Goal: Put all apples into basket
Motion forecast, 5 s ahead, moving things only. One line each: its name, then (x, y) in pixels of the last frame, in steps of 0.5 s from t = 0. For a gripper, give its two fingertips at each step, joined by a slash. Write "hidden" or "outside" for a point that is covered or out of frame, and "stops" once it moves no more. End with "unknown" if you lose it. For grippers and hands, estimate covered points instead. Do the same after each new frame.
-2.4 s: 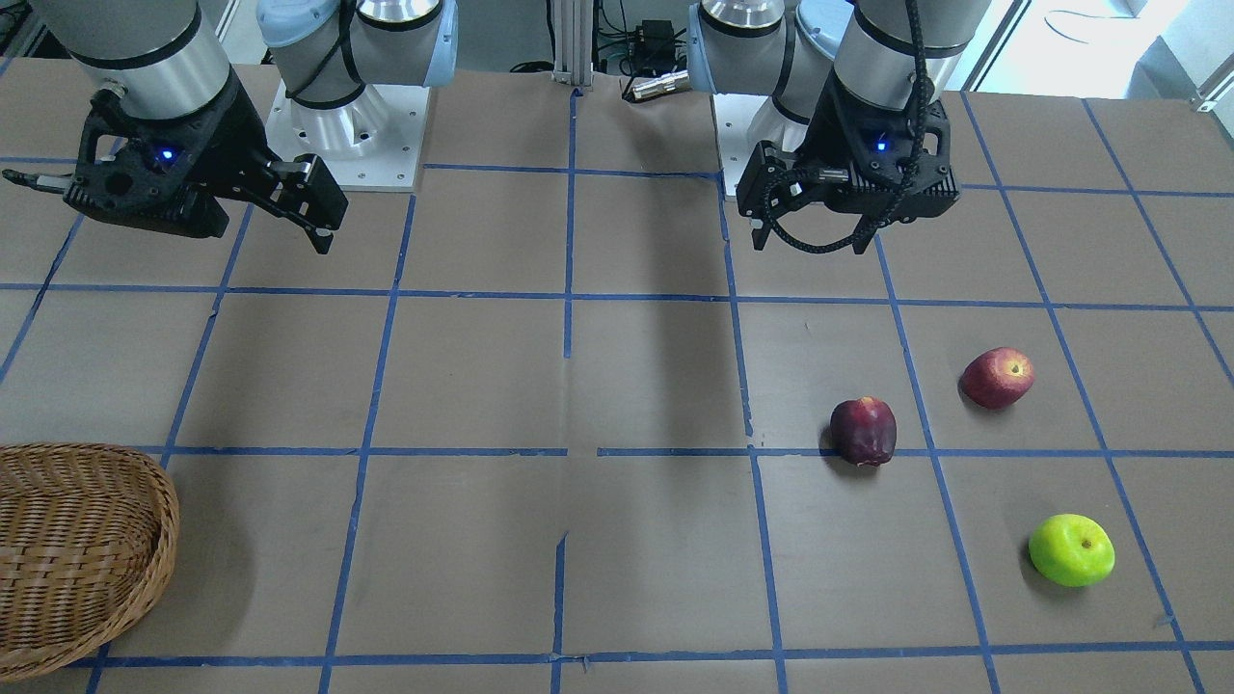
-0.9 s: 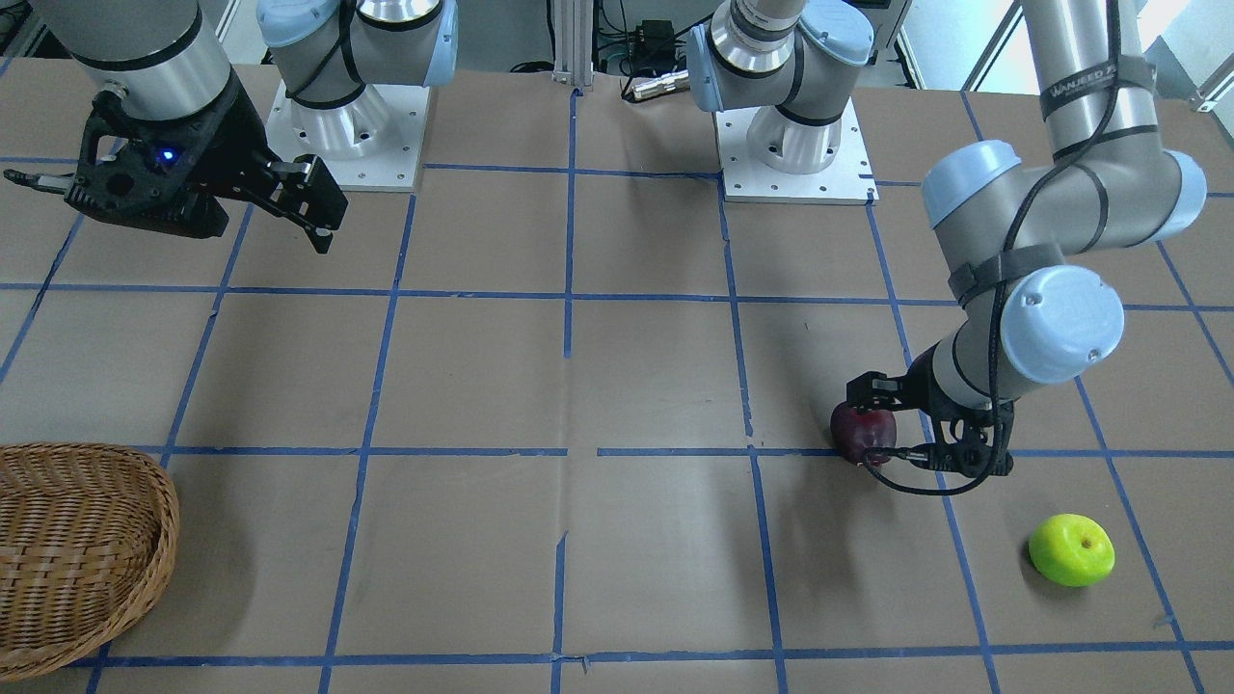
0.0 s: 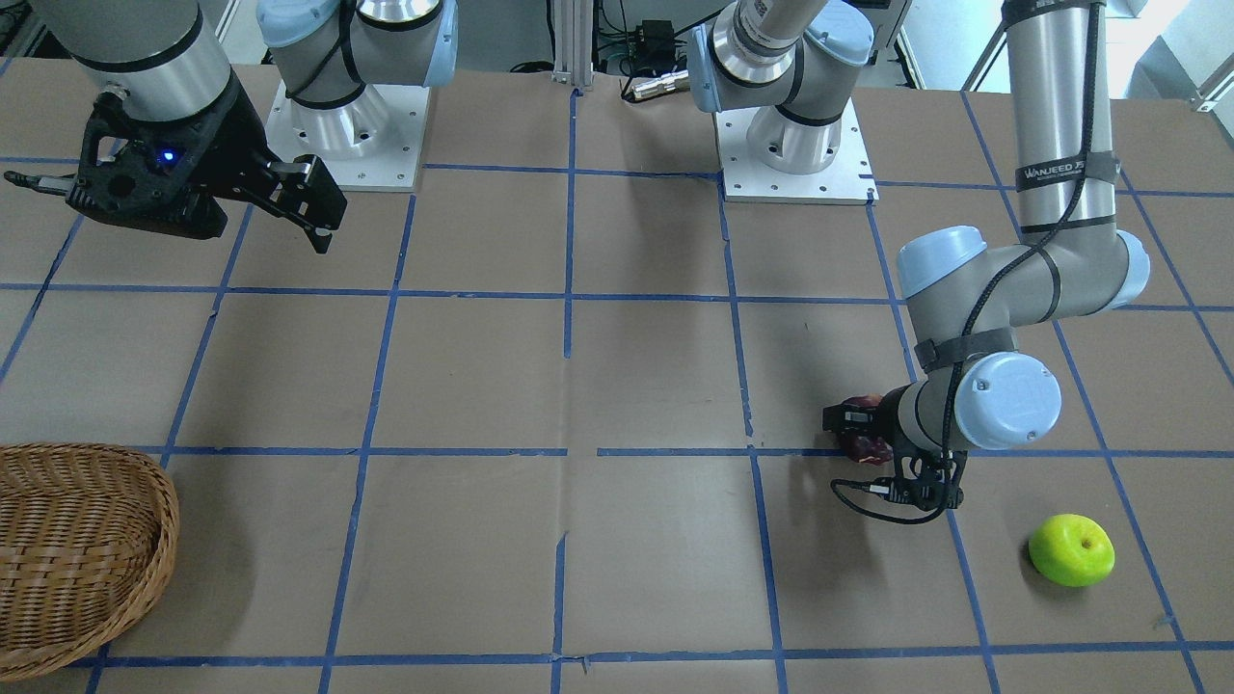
dark red apple: (862, 430) (783, 427) (703, 424) (638, 427) (589, 437) (577, 440) (577, 440) (577, 440) (577, 440) (577, 440) (530, 447)
red apple: hidden hidden hidden (997, 378) (997, 378) (997, 378) (997, 378) (997, 378) (997, 378) (997, 378) (965, 383)
robot's left gripper: (899, 430)/(836, 424) (894, 429)/(836, 423) (782, 412)/(724, 417) (636, 417)/(576, 420) (612, 424)/(548, 426) (653, 420)/(576, 424) (842, 398)/(764, 397) (1016, 365)/(941, 357) (1067, 363)/(1001, 349) (1044, 369)/(982, 358) (1025, 379)/(968, 369)
robot's right gripper: (323, 247)/(227, 231) (323, 247)/(227, 231) (325, 247)/(229, 231) (327, 244)/(233, 228) (329, 247)/(235, 233) (335, 261)/(243, 247) (423, 328)/(334, 324) (553, 392)/(472, 399) (599, 419)/(525, 424) (605, 432)/(534, 437) (606, 434)/(537, 439)

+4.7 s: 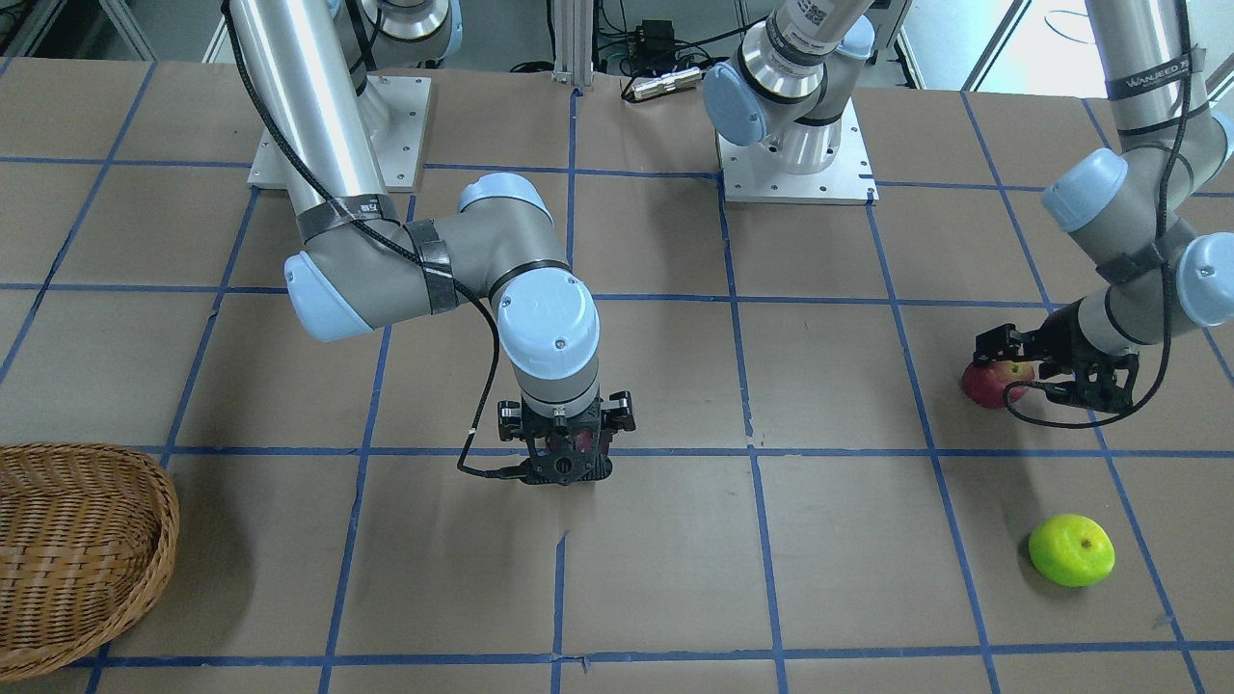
dark red apple: (577, 440) (502, 452) (427, 464) (352, 477) (99, 487) hidden hidden hidden hidden hidden hidden
red apple: (997, 378) (946, 386) (894, 395) (843, 404) (685, 436) (619, 446) (591, 447) (577, 447) stops
robot's left gripper: (1035, 373)/(975, 362) (1021, 382)/(971, 373) (1000, 387)/(947, 379) (882, 397)/(826, 397) (715, 425)/(654, 426) (623, 452)/(565, 448) (609, 431)/(541, 426) (680, 423)/(604, 420) (892, 455)/(814, 451) (1091, 495)/(1010, 479) (1130, 536)/(1048, 522)
robot's right gripper: (605, 433)/(534, 438) (608, 434)/(540, 439) (601, 433)/(540, 438) (433, 463)/(361, 452) (131, 491)/(59, 469) outside outside outside outside (72, 493)/outside (379, 466)/(293, 458)

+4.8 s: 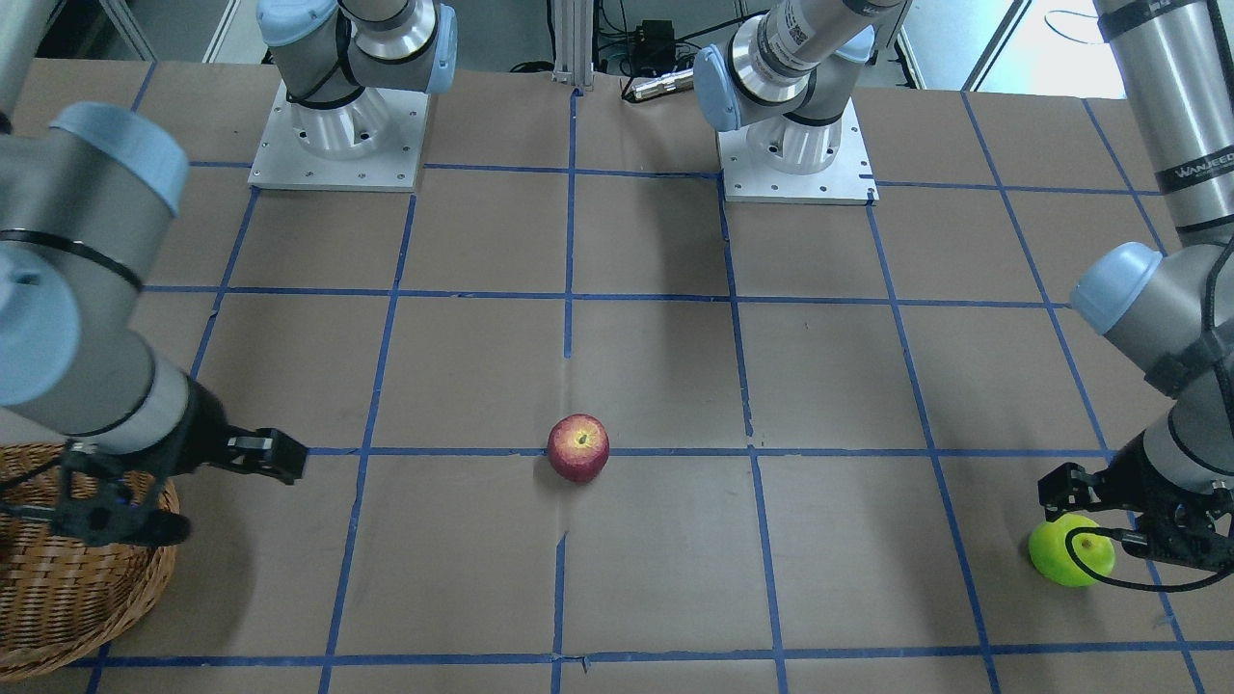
red apple: (577, 447) (577, 447) (577, 447) (534, 450) (438, 457) (343, 464) (226, 479) (64, 513) (9, 528) (19, 531) (23, 532)
green apple: (1070, 549) (1078, 554) (1087, 558) (1027, 544) (884, 505) (740, 466) (628, 437) (584, 431) (567, 428) stops
robot's left gripper: (1133, 527)/(1049, 513) (1126, 548)/(1047, 535) (1111, 561)/(1039, 549) (1092, 559)/(1021, 543) (976, 493)/(904, 480) (804, 445)/(734, 443) (633, 432)/(568, 429) (602, 429)/(535, 424) (607, 408)/(533, 403) (668, 296)/(583, 293) (766, 230)/(680, 223)
robot's right gripper: (279, 475)/(188, 464) (505, 464)/(426, 455) (589, 456)/(518, 440) (611, 451)/(544, 436) (620, 456)/(560, 445) (533, 469)/(471, 451) (211, 483)/(139, 465) (47, 518)/outside (34, 535)/outside (51, 527)/outside (50, 494)/outside

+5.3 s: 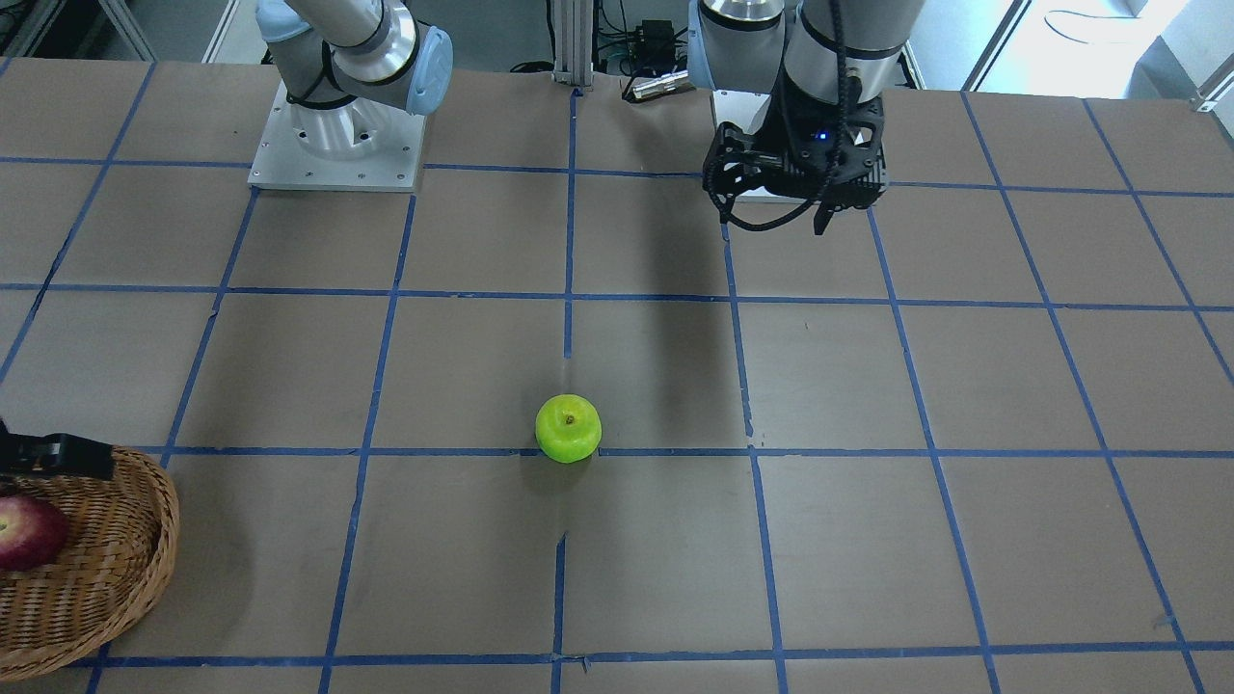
green apple: (567, 428) (567, 428) (567, 428) (567, 428) (567, 428) (567, 428) (564, 437) (468, 452) (254, 469) (71, 493) (75, 518)
robot's left gripper: (809, 229)/(724, 218) (871, 223)/(782, 216) (883, 227)/(793, 222) stops
robot's right gripper: (106, 473)/(14, 474) (372, 464)/(288, 457) (542, 458)/(467, 444) (592, 453)/(521, 438) (605, 451)/(536, 437) (602, 437)/(536, 424) (600, 442)/(537, 427) (536, 462)/(470, 441) (248, 482)/(172, 457) (119, 503)/(39, 490) (121, 535)/(46, 524)

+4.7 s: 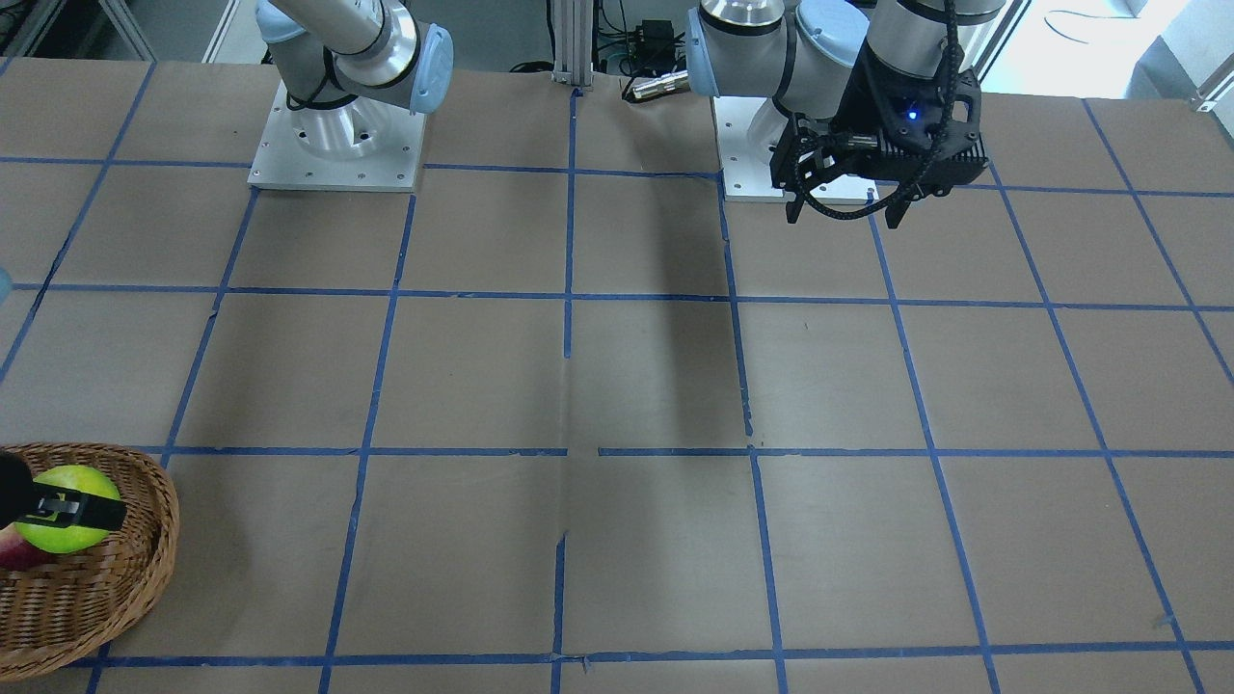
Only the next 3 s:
green apple: (67, 507) (79, 525) (86, 539) stops
robot's right gripper: (116, 518)/(38, 507) (128, 538)/(53, 528) (118, 531)/(33, 521) (117, 470)/(26, 461) (227, 356)/(126, 347) (330, 273)/(230, 266) (340, 259)/(246, 252)

